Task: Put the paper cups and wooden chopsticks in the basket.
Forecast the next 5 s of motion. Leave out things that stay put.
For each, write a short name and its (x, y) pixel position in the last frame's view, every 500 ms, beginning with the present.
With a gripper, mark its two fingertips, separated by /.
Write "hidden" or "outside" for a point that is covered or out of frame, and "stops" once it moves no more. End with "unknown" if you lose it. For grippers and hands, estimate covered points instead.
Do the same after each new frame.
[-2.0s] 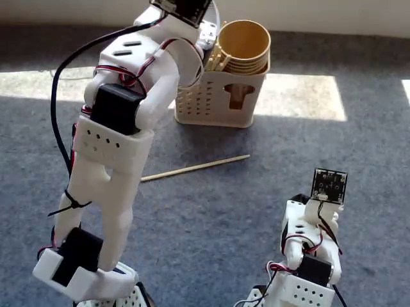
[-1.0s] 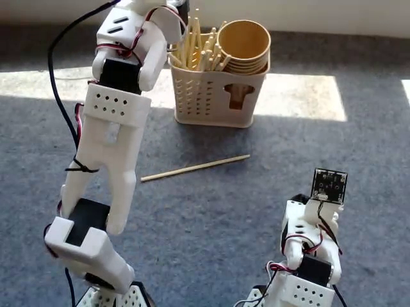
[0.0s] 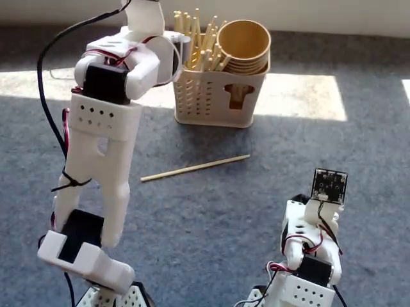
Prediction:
wooden chopstick: (195, 168) (195, 168) (195, 168) (195, 168) hidden hidden hidden (196, 182) (194, 176) (193, 173) hidden
left gripper: (156, 58)/(177, 61) (189, 116)/(206, 125) (204, 152)/(219, 162) (211, 161)/(223, 172) (213, 163)/(225, 173) (216, 165)/(224, 173) (219, 167)/(224, 172) (221, 168)/(224, 171) (221, 159)/(224, 162) (214, 139)/(218, 142) (203, 86)/(207, 88)

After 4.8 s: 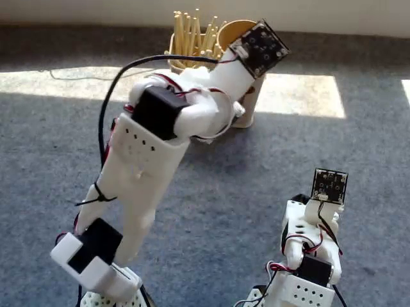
wooden chopstick: hidden hidden (182, 51) (183, 55) (184, 60) stops
left gripper: (206, 122)/(210, 124) (199, 45)/(204, 47) (181, 17)/(186, 19) (170, 20)/(179, 21) (161, 31)/(176, 32) (152, 45)/(170, 47) (141, 61)/(156, 62) (129, 81)/(139, 80) (119, 118)/(124, 119) (101, 158)/(106, 159) (110, 188)/(114, 189)
right gripper: (313, 215)/(316, 216) (313, 215)/(316, 216) (313, 215)/(316, 216) (313, 215)/(316, 216) (313, 215)/(316, 216) (313, 215)/(316, 216) (313, 215)/(316, 216) (312, 218)/(315, 220) (308, 227)/(312, 229) (304, 237)/(307, 239) (304, 237)/(307, 239)

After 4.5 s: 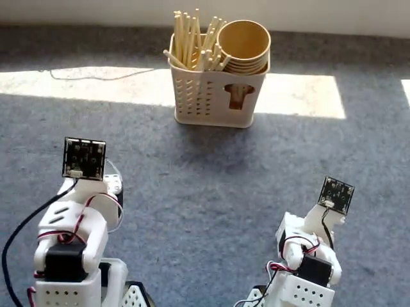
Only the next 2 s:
left gripper: (101, 158)/(106, 159) (110, 188)/(114, 189) (104, 221)/(108, 221) (91, 224)/(95, 224) (91, 224)/(95, 224)

